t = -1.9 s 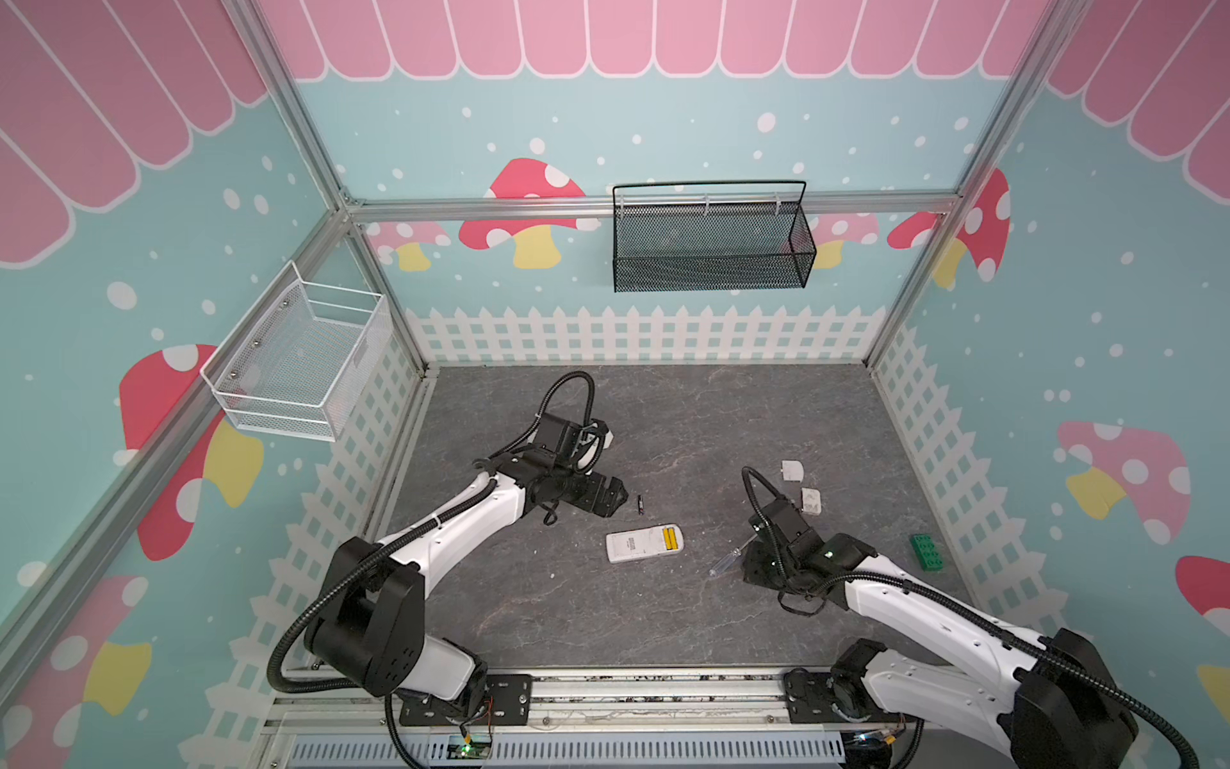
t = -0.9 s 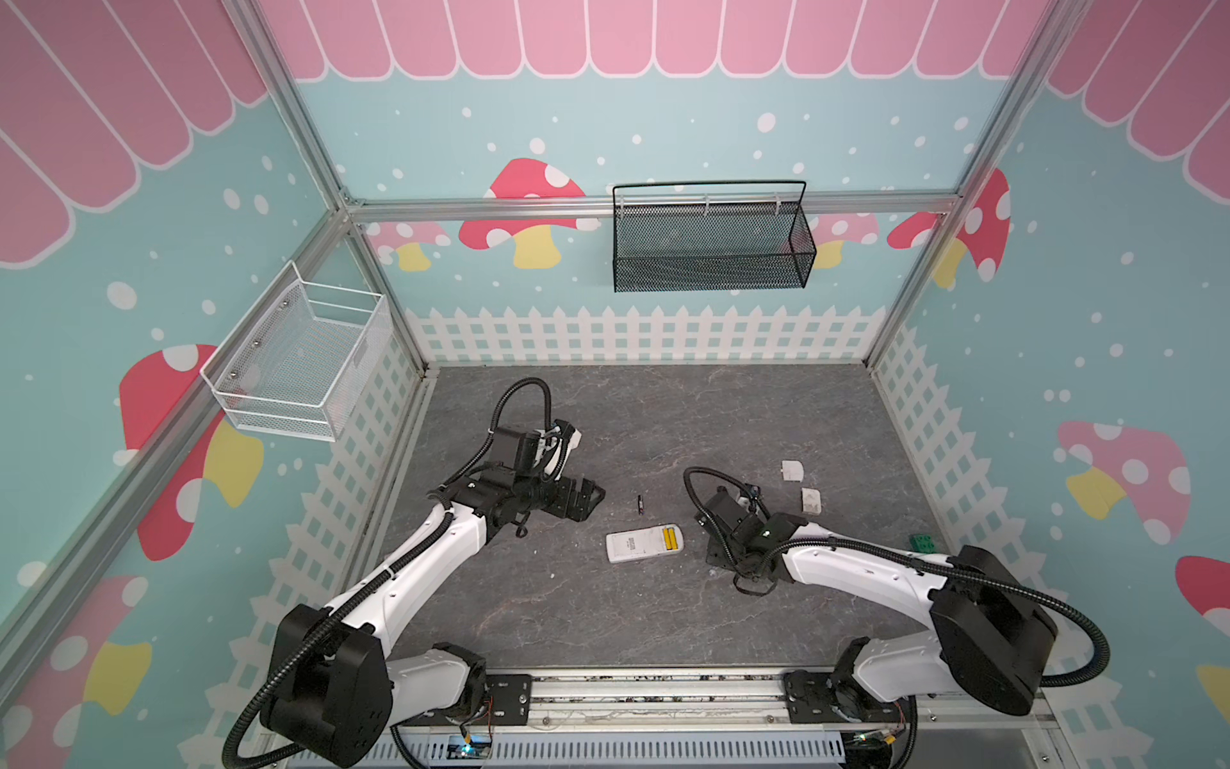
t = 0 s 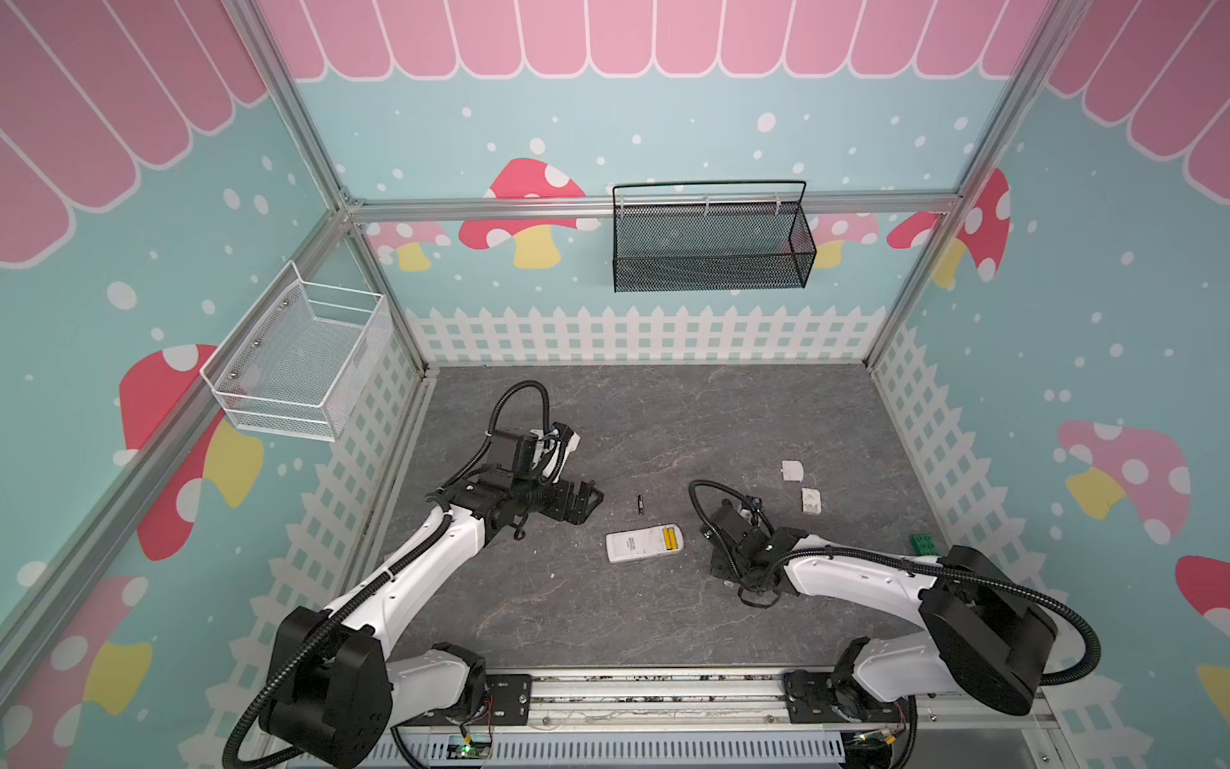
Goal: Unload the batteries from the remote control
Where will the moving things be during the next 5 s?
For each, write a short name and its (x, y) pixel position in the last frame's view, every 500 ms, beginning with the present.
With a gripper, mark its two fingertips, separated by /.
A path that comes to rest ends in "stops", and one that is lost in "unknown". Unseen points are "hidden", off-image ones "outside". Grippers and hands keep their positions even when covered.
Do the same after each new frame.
clear-handled screwdriver: hidden (719, 523) (721, 486) (689, 496) (665, 492) (657, 493) (653, 492) (652, 488) (642, 458) (638, 437) (655, 426)
robot's left gripper: (561, 481)/(601, 497) (557, 477)/(596, 493) (558, 478)/(594, 492) (577, 484)/(605, 500) (612, 475)/(626, 502) (619, 455)/(619, 487) (628, 465)/(625, 491) (643, 480)/(642, 486) (631, 462)/(631, 463) (603, 432)/(604, 432) (620, 426)/(620, 427)
robot's right gripper: (726, 561)/(735, 563) (729, 546)/(738, 547) (723, 509)/(731, 506) (698, 513)/(704, 506) (675, 512)/(678, 504) (669, 505)/(669, 497) (665, 506)/(665, 498) (665, 505)/(664, 497) (690, 502)/(695, 475) (717, 460)/(752, 441) (698, 448)/(719, 432)

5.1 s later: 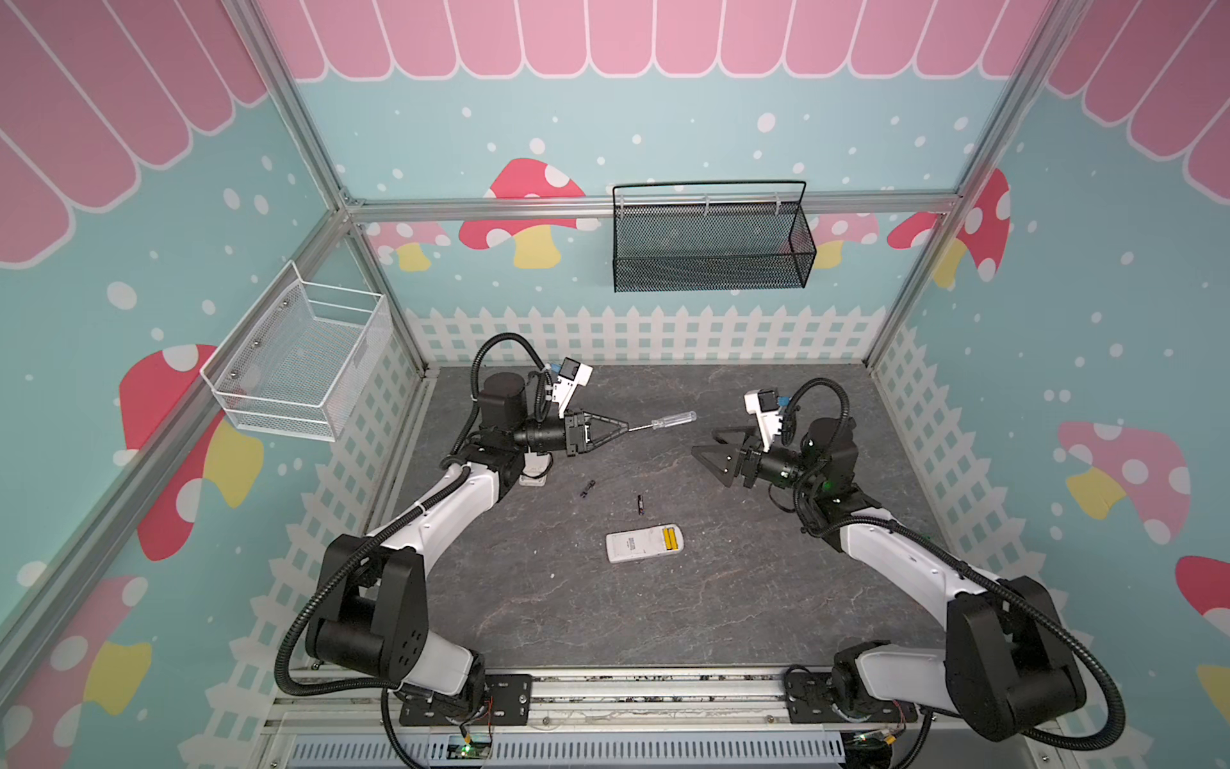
clear-handled screwdriver: (661, 423) (673, 440) (681, 442) (689, 444) (738, 452) (758, 474) (758, 485) (744, 498) (722, 514) (712, 527) (705, 538)
robot's left gripper: (627, 427)/(627, 428) (646, 442)/(646, 442) (652, 443)/(652, 443) (645, 436)/(650, 439) (607, 450)/(629, 469) (618, 514)/(638, 555) (619, 525)/(632, 570) (636, 523)/(644, 563) (636, 522)/(643, 562) (634, 520)/(641, 560) (640, 530)/(642, 557)
robot's right gripper: (694, 448)/(710, 432) (693, 437)/(694, 423) (683, 443)/(682, 437) (691, 443)/(691, 441) (743, 448)/(747, 445) (761, 482)/(767, 478) (760, 487)/(766, 483) (742, 504)/(748, 499) (721, 516)/(724, 510) (719, 531)/(721, 525) (709, 543)/(710, 536)

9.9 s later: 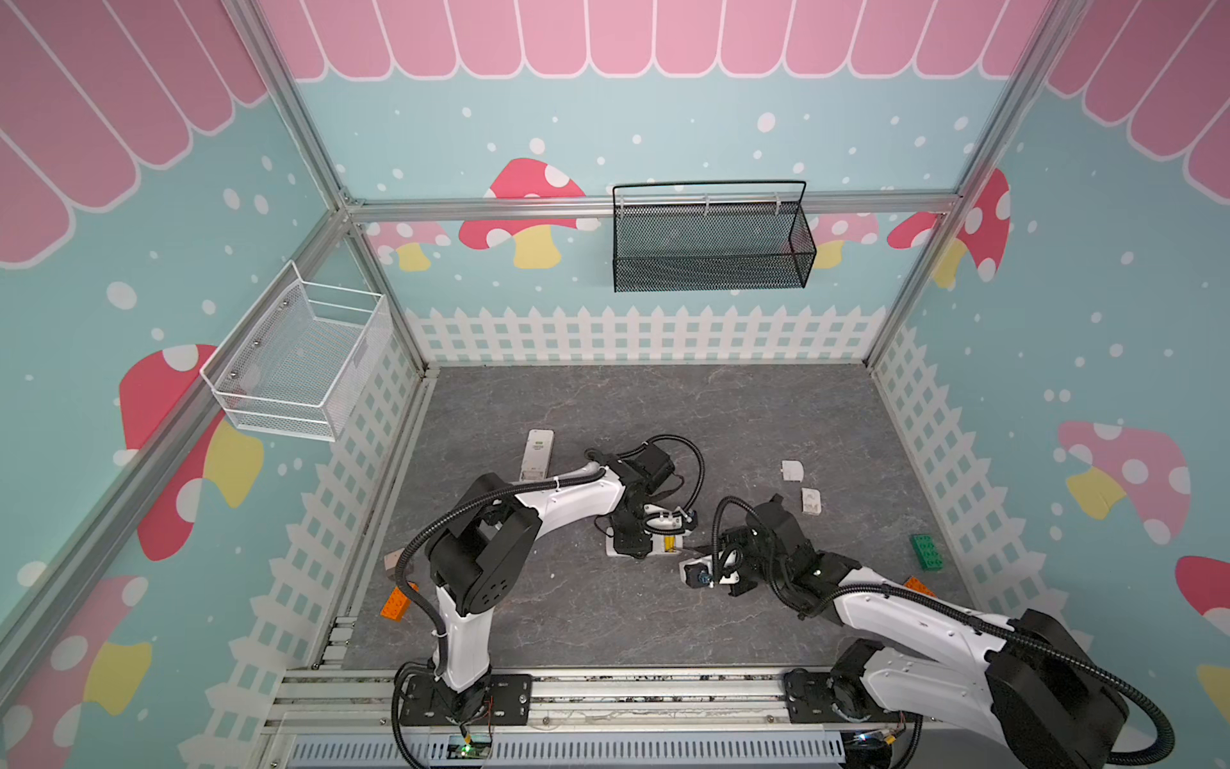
white remote control: (644, 544) (644, 544) (644, 544) (644, 540) (643, 523) (644, 491) (650, 466) (656, 457) (660, 464) (667, 457) (665, 453)
clear-handled screwdriver: (698, 550) (700, 548) (696, 549) (697, 546) (700, 538) (705, 525) (729, 498) (721, 490) (713, 478) stops
yellow battery: (671, 544) (671, 544) (671, 544) (671, 541) hidden hidden (678, 463) (681, 463) (685, 474) (692, 465) (693, 466)
robot's left gripper: (641, 531)/(641, 554) (640, 530)/(640, 553) (640, 530)/(640, 553) (641, 529)/(640, 553) (638, 503)/(637, 527) (644, 464)/(643, 487) (650, 446)/(650, 467) (655, 447)/(654, 466) (661, 456)/(656, 472) (666, 449)/(663, 464) (667, 441)/(664, 457)
robot's right gripper: (697, 558)/(696, 550) (699, 551)/(699, 542) (695, 558)/(694, 550) (692, 558)/(692, 549) (692, 543)/(693, 535) (697, 538)/(699, 530) (731, 502)/(737, 496) (715, 493)/(721, 489) (707, 481)/(713, 478) (705, 473)/(710, 471) (711, 471)/(716, 469)

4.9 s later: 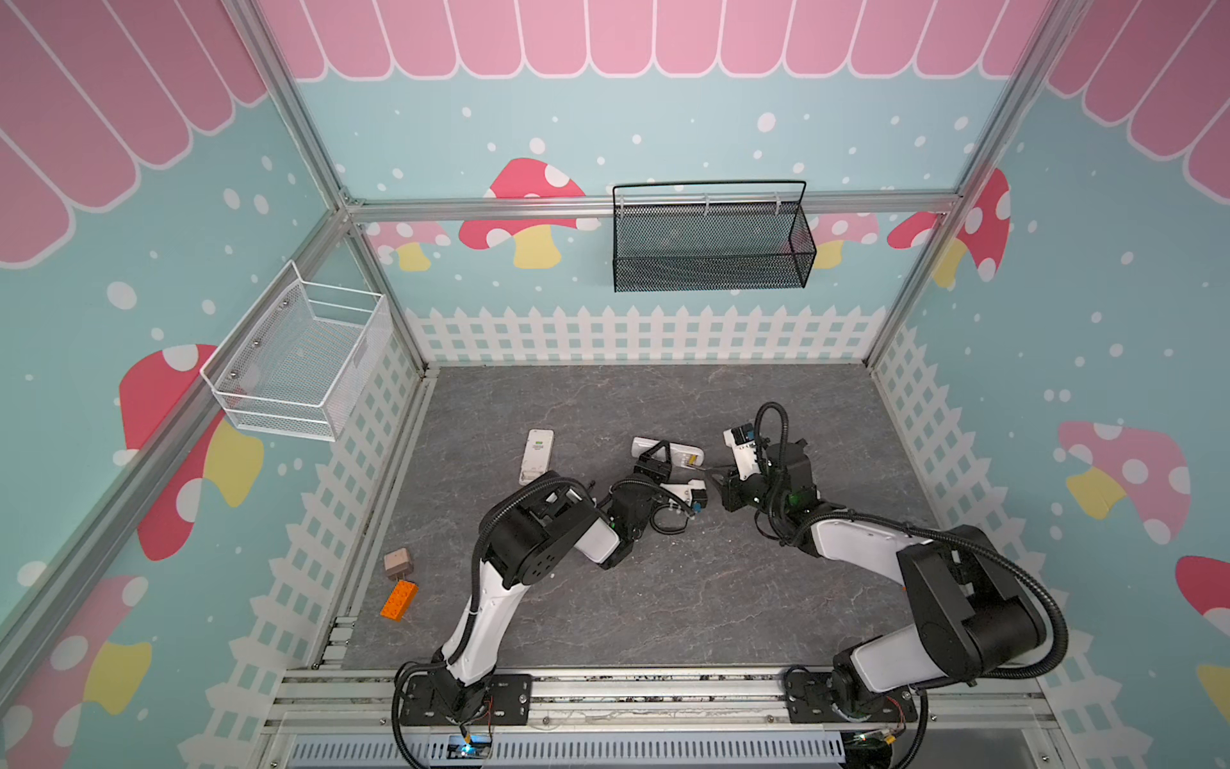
white remote control: (667, 454) (649, 448) (640, 495) (638, 555) (636, 554) (635, 553) (631, 548) stops
clear-handled screwdriver: (717, 471) (733, 483) (728, 511) (714, 542) (719, 556) (698, 555) (671, 534) (654, 522) (643, 544) (636, 546) (630, 544)
yellow battery: (694, 461) (687, 493) (684, 506) (684, 506) (684, 506) (684, 506) hidden hidden (684, 506) hidden hidden
robot's left gripper: (667, 444)/(664, 459) (647, 420)/(649, 442) (618, 513)/(632, 535) (628, 545)/(645, 562) (632, 515)/(665, 550) (603, 468)/(633, 503) (588, 447)/(598, 488) (600, 498)/(582, 540) (608, 516)/(586, 554) (609, 525)/(589, 555) (607, 526)/(593, 548)
robot's right gripper: (707, 472)/(713, 470) (739, 478)/(746, 475) (718, 517)/(724, 514) (710, 545)/(716, 542) (710, 560)/(716, 558) (697, 558)/(703, 556) (668, 533)/(673, 530) (643, 527)/(647, 522) (646, 551)/(648, 542) (632, 551)/(633, 542) (629, 549)/(630, 541)

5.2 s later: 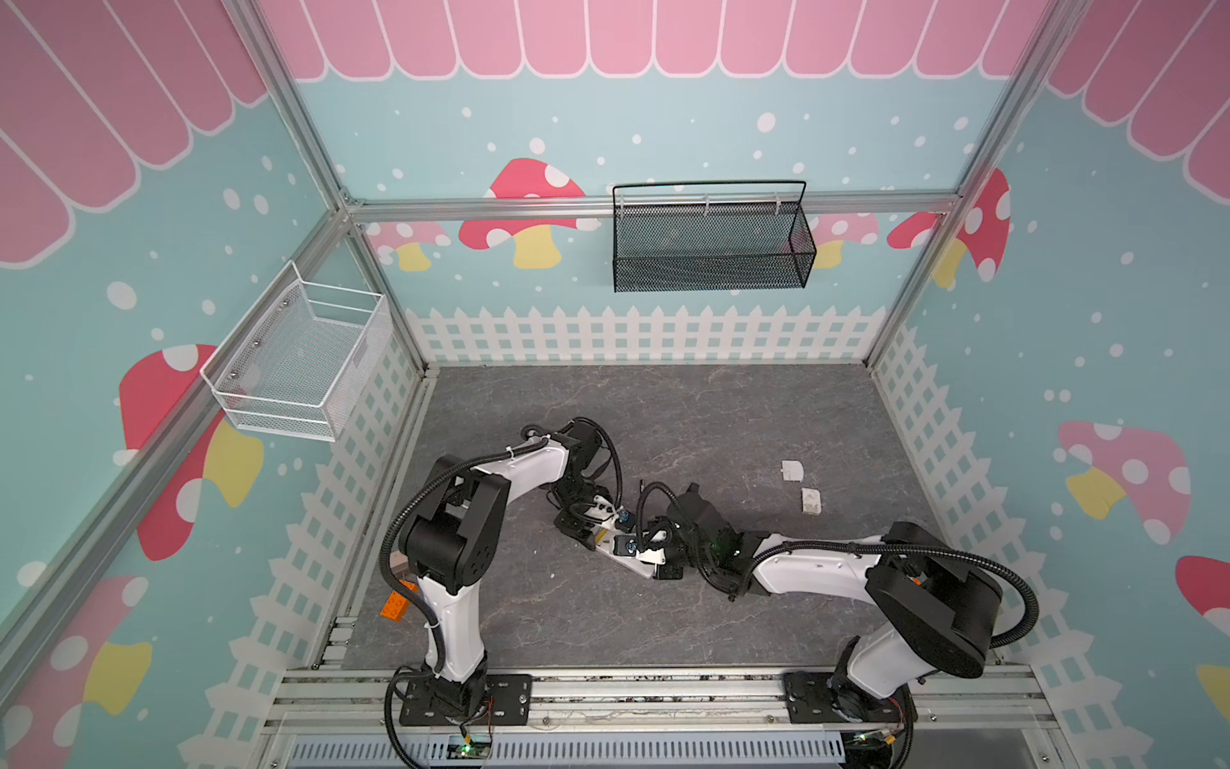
clear-handled screwdriver: hidden hidden hidden hidden hidden (628, 540) (639, 536) (661, 534) (689, 532) (717, 530) (736, 529)
robot's left gripper: (607, 526)/(593, 547) (604, 520)/(587, 547) (601, 523)/(588, 544) (596, 520)/(583, 541) (595, 521)/(583, 542) (604, 522)/(590, 545) (613, 516)/(598, 545) (613, 501)/(596, 540) (627, 524)/(596, 563) (621, 512)/(591, 548) (616, 488)/(595, 530)
robot's right gripper: (628, 549)/(629, 540) (624, 547)/(625, 539) (619, 549)/(619, 540) (610, 548)/(610, 540) (606, 549)/(605, 541) (617, 546)/(619, 538) (621, 536)/(625, 528) (673, 541)/(677, 534) (721, 516)/(728, 511) (727, 517)/(734, 514) (729, 515)/(737, 514)

